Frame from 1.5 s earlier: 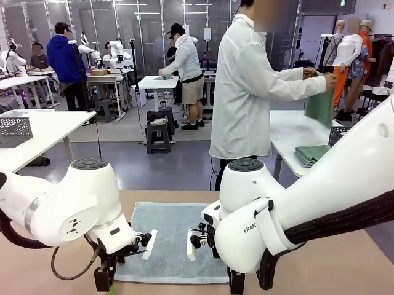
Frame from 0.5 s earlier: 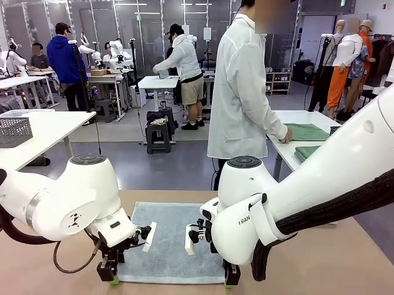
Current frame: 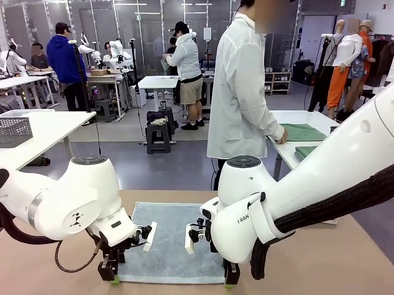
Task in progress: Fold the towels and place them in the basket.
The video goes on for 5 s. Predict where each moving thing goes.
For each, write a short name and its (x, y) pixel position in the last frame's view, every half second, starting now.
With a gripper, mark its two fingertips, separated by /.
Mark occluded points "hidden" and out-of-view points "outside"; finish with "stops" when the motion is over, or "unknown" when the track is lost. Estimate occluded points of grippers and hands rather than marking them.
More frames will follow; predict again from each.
light blue towel: (174, 243) (174, 243) (174, 243) (174, 243) (174, 241) (174, 239) (175, 237) (174, 229) (175, 226) (175, 224) (176, 222)
robot's left gripper: (116, 282)/(122, 265) (117, 280)/(122, 264) (119, 275)/(121, 268) (120, 271)/(121, 270) (120, 271)/(121, 270) (120, 271)/(121, 270) (122, 264)/(122, 263) (125, 230)/(126, 229) (134, 208)/(134, 207) (135, 202)/(135, 201) (135, 203)/(135, 202)
robot's right gripper: (226, 270)/(227, 287) (226, 269)/(227, 287) (225, 272)/(226, 285) (225, 277)/(225, 279) (226, 274)/(226, 274) (228, 269)/(228, 270) (227, 265)/(227, 265) (222, 234)/(222, 234) (214, 211)/(214, 212) (216, 204)/(216, 205) (216, 205)/(216, 205)

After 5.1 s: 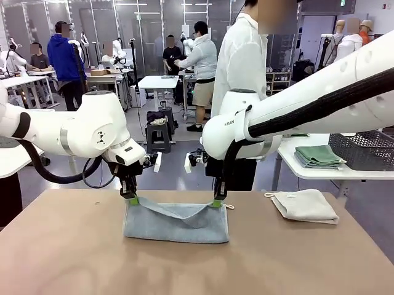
light blue towel: (176, 222) (177, 220) (178, 217) stops
robot's left gripper: (135, 203)/(135, 202) (143, 195)/(143, 194) (147, 190)/(147, 190) (143, 195)/(143, 195) (142, 200)/(142, 199) (142, 201)/(141, 194) (131, 192)/(131, 180) (104, 191)/(110, 175) (99, 190)/(107, 174) (91, 194)/(101, 180) (92, 191)/(102, 177)
robot's right gripper: (216, 205)/(216, 205) (214, 199)/(214, 200) (216, 195)/(216, 195) (222, 196)/(222, 196) (223, 195)/(223, 196) (222, 188)/(221, 197) (225, 177)/(222, 191) (241, 180)/(230, 197) (242, 184)/(229, 201) (244, 189)/(226, 203) (242, 203)/(214, 206)

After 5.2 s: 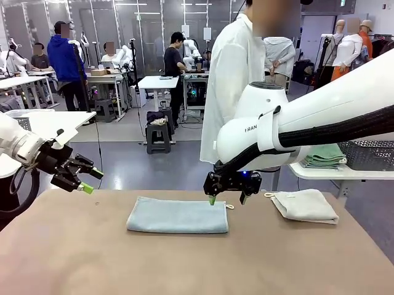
robot's right gripper: (241, 203)/(212, 202) (240, 203)/(212, 202) (233, 208)/(207, 205) (233, 212)/(208, 209) (232, 215)/(209, 211) (230, 216)/(211, 213) (229, 216)/(212, 214) (228, 216)/(213, 215) (218, 215)/(216, 215) (219, 215)/(216, 215) (222, 215)/(216, 215)

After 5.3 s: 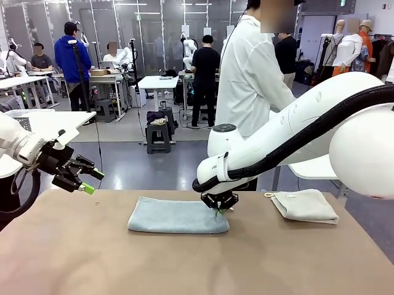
light blue towel: (178, 216) (179, 216) (195, 214) (187, 215) (179, 216) (175, 216) (172, 215) stops
robot's right gripper: (219, 214)/(218, 214) (220, 215)/(219, 215) (234, 209)/(233, 209) (235, 197)/(234, 197) (188, 195)/(187, 195) (167, 200)/(165, 199) (164, 199)/(159, 197) (171, 195)/(152, 191) (201, 208)/(179, 202) (212, 214)/(189, 204) (211, 213)/(188, 203)

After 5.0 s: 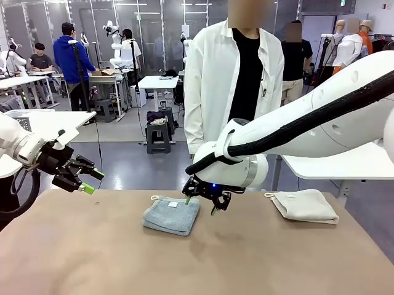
light blue towel: (172, 216) (172, 216) (172, 216) (172, 216) (172, 216) (172, 216) (172, 216) (171, 216) (171, 216) (175, 213) (200, 201)
robot's right gripper: (211, 213)/(188, 203) (211, 213)/(187, 203) (211, 214)/(187, 203) (203, 217)/(181, 206) (203, 217)/(184, 207) (199, 217)/(184, 209) (197, 216)/(185, 210) (191, 214)/(191, 214) (192, 214)/(191, 213) (192, 213)/(191, 213) (211, 182)/(209, 182)

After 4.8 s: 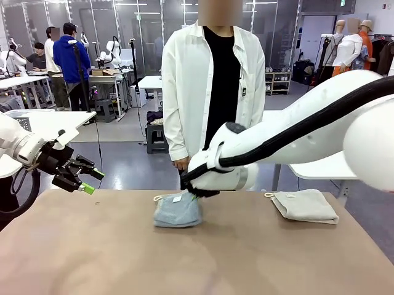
light blue towel: (179, 210) (233, 187) (269, 187) (283, 189) (284, 189) (291, 189) (295, 192) (298, 194) (298, 196) stops
robot's right gripper: (196, 198)/(194, 198) (238, 168)/(237, 168) (275, 167)/(274, 167) (284, 169)/(283, 169) (284, 172)/(282, 171) (297, 172)/(296, 172) (303, 178)/(302, 178) (313, 186)/(309, 184) (319, 186)/(307, 182) (344, 161)/(324, 156) (384, 117)/(355, 114)

